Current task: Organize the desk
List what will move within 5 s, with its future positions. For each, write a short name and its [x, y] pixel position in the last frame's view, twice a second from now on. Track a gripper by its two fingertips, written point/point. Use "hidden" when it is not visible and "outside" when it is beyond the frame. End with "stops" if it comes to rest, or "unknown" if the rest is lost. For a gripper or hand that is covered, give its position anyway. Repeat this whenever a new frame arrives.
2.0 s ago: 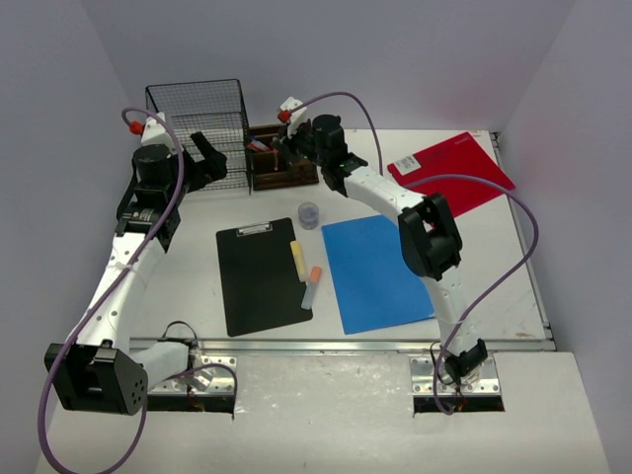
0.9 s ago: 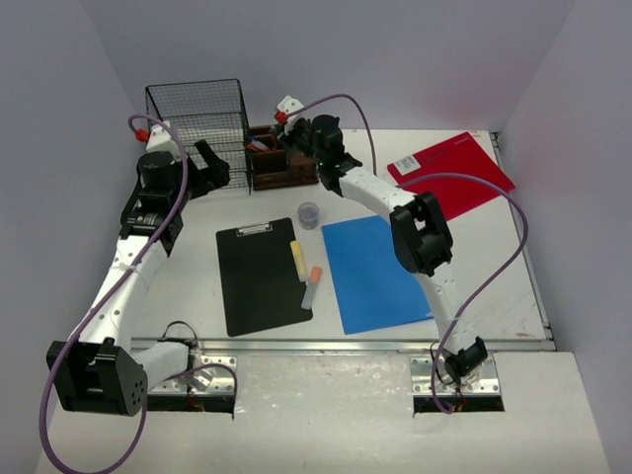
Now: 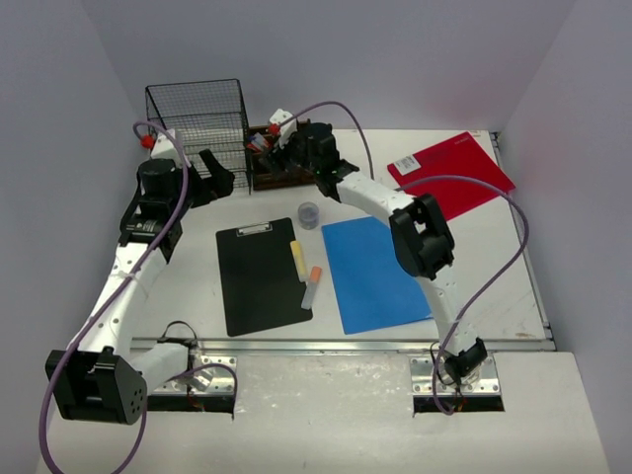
yellow highlighter: [298, 261] [298, 261] [298, 261] [299, 261] [298, 255] [289, 229] [285, 182] [289, 175] [289, 178] [290, 182] [290, 185]
robot's left gripper: [198, 183]/[231, 177] [256, 219]/[281, 226] [288, 250]/[311, 253] [291, 258]/[309, 259] [297, 253]/[301, 253] [289, 208]/[293, 209] [275, 161]/[279, 163] [290, 170]/[294, 174] [290, 171]/[293, 175] [290, 174]/[293, 178] [292, 180]/[295, 184]
robot's right gripper: [260, 157]/[277, 136] [319, 168]/[342, 147] [371, 213]/[397, 201] [374, 216]/[399, 204] [372, 217]/[396, 205] [367, 218]/[390, 206] [360, 208]/[379, 196] [322, 152]/[333, 146] [296, 166]/[307, 159] [299, 174]/[307, 166] [289, 179]/[296, 171]

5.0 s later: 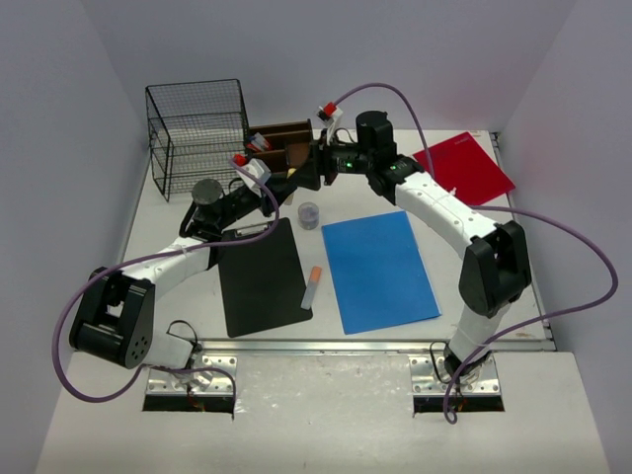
yellow highlighter: [290, 186] [289, 181] [284, 168] [275, 162] [274, 159] [275, 161] hidden [269, 169] stops
robot's left gripper: [292, 180]/[295, 184] [280, 172]/[301, 199] [198, 170]/[234, 181] [193, 192]/[227, 191] [193, 202]/[226, 200] [192, 204]/[225, 202] [193, 205]/[226, 203] [194, 210]/[227, 208] [194, 213]/[227, 210] [192, 217]/[225, 214] [192, 224]/[225, 220]
robot's right gripper: [288, 180]/[295, 172] [288, 176]/[290, 174] [288, 149]/[291, 147] [277, 149]/[280, 148] [278, 143]/[281, 142] [276, 150]/[280, 150] [266, 152]/[282, 150] [304, 129]/[312, 125] [326, 256]/[335, 253] [314, 271]/[330, 272] [311, 275]/[318, 275]

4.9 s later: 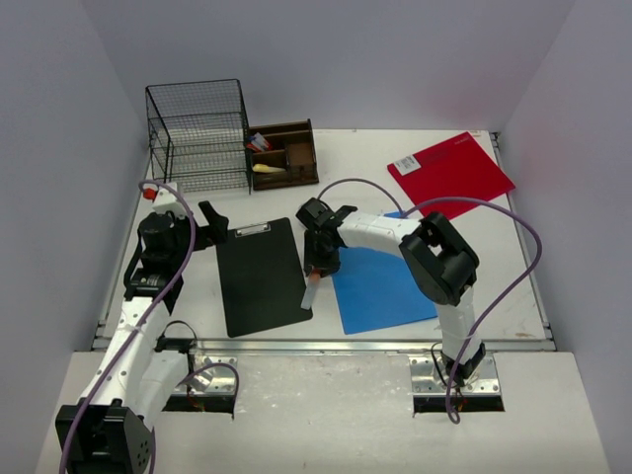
orange-capped highlighter: [311, 287] [304, 272] [269, 187] [259, 168] [270, 153] [273, 159] [276, 165] stops
robot's left gripper: [192, 223]/[225, 220] [192, 224]/[225, 221] [198, 220]/[230, 219] [197, 221]/[230, 219] [196, 221]/[229, 219] [196, 221]/[228, 219] [195, 221]/[227, 218] [195, 221]/[227, 219] [196, 213]/[229, 213] [206, 215]/[237, 218] [208, 217]/[239, 220]
robot's right gripper: [309, 274]/[320, 275] [300, 254]/[305, 254] [257, 153]/[260, 149] [251, 159]/[254, 155] [265, 142]/[269, 139] [269, 151]/[273, 148] [269, 159]/[274, 156] [261, 164]/[276, 151] [275, 141]/[296, 116] [310, 224]/[330, 205] [303, 223]/[324, 206]

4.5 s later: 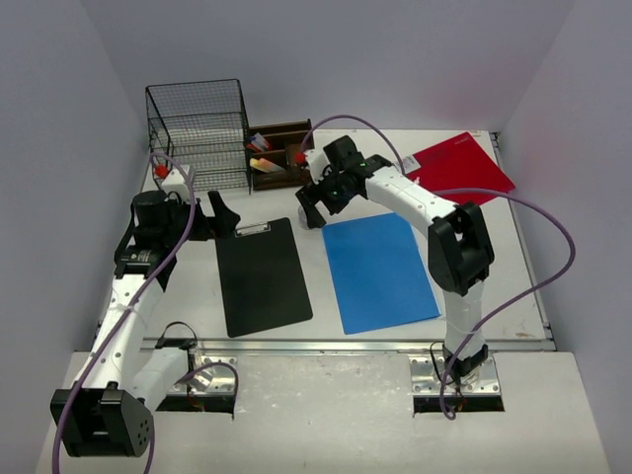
small clear plastic jar: [308, 215] [308, 215] [308, 215] [308, 215] hidden hidden hidden hidden hidden [299, 152] [299, 150]
robot's right gripper: [310, 224]/[330, 205] [303, 223]/[324, 206] [300, 224]/[318, 208] [303, 220]/[314, 208] [295, 164]/[307, 150] [293, 159]/[305, 145] [293, 153]/[305, 138] [293, 153]/[304, 139] [294, 155]/[306, 141] [291, 155]/[311, 131] [293, 150]/[315, 126]

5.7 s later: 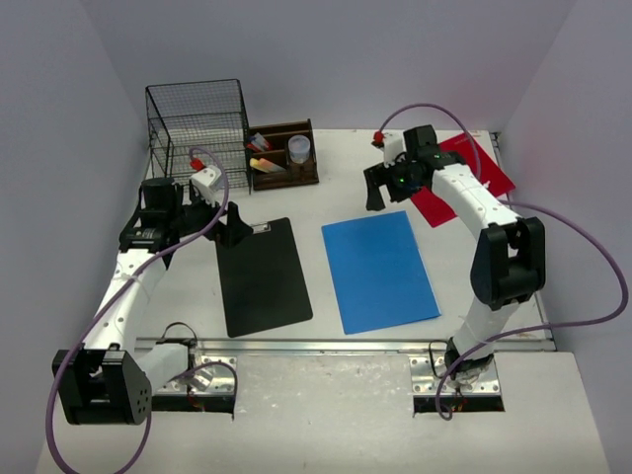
blue folder: [378, 272] [378, 272] [377, 272] [371, 270] [364, 264] [358, 259] [353, 258] [352, 261] [353, 261] [329, 265] [327, 268]
robot's left gripper: [228, 211]/[251, 230] [274, 227]/[290, 252] [303, 248]/[320, 267] [318, 258]/[337, 272] [324, 264]/[340, 290] [346, 280]/[353, 318] [363, 286]/[372, 319] [366, 280]/[372, 297] [354, 270]/[354, 270] [317, 263]/[317, 263] [318, 266]/[318, 266]
robot's right gripper: [369, 206]/[392, 196] [407, 240]/[425, 240] [413, 272]/[428, 275] [411, 283]/[412, 284] [408, 274]/[408, 274] [402, 266]/[402, 266] [399, 265]/[399, 265] [398, 269]/[398, 269] [403, 239]/[408, 250] [415, 203]/[424, 196] [413, 216]/[422, 200]

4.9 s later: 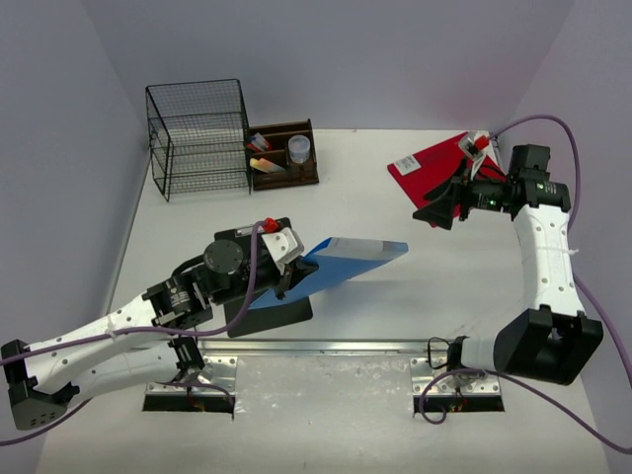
blue folder: [327, 268] [327, 267] [327, 268] [328, 273] [332, 270] [341, 262] [354, 250] [372, 231] [371, 229] [368, 233] [359, 237]
robot's left gripper: [317, 265]/[317, 265] [316, 264]/[316, 264] [314, 264]/[314, 264] [315, 269]/[315, 269] [320, 268]/[320, 268] [295, 208]/[323, 244] [275, 158]/[311, 196] [347, 247]/[352, 294] [362, 267]/[362, 307] [355, 234]/[362, 270] [363, 238]/[365, 255]
robot's right gripper: [414, 213]/[423, 197] [412, 226]/[420, 205] [409, 242]/[414, 215] [381, 253]/[377, 221] [364, 273]/[356, 250] [358, 260]/[358, 258] [385, 225]/[386, 226] [408, 218]/[408, 221] [410, 218]/[409, 221] [408, 223]/[407, 227] [394, 226]/[394, 229]

